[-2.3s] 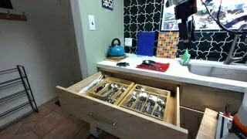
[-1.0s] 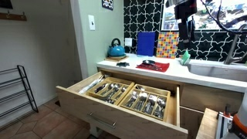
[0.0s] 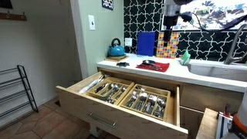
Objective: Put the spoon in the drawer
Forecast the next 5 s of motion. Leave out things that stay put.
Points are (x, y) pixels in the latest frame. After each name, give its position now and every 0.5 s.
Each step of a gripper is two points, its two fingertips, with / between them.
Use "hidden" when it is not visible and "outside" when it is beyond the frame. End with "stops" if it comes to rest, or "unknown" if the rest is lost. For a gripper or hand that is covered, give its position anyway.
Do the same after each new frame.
gripper: (168, 42)/(165, 46) (167, 47)/(168, 52) (169, 49)/(170, 54) (168, 51)/(170, 55) (167, 55)/(169, 59) (166, 59)/(166, 62) (165, 61)/(163, 63) (161, 62)/(159, 63) (158, 63)/(157, 64) (157, 64)/(157, 65) (157, 65)/(156, 66)

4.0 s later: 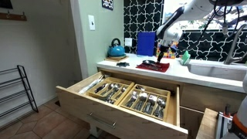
metal spoon: (153, 63) (153, 63) (153, 63) (153, 63) (153, 63) (153, 60) (149, 58) (143, 58) (137, 57) (131, 59) (129, 61)
gripper: (158, 63)/(157, 64) (157, 64)/(157, 65) (157, 65)/(156, 66) (156, 65)/(156, 66) (156, 64)/(156, 64) (156, 61)/(156, 62) (160, 55)/(160, 55) (160, 53)/(160, 53) (141, 55)/(140, 55) (129, 60)/(129, 60) (130, 60)/(129, 60)

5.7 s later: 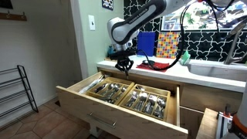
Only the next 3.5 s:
metal spoon: (127, 75) (125, 79) (124, 83) (121, 87) (118, 90) (119, 92) (120, 93) (120, 94)
gripper: (128, 75)/(127, 75) (126, 83)/(126, 83) (125, 83)/(125, 83) (122, 88)/(122, 88) (119, 91)/(119, 91) (120, 91)/(120, 91) (121, 92)/(120, 93) (120, 88)/(114, 89)

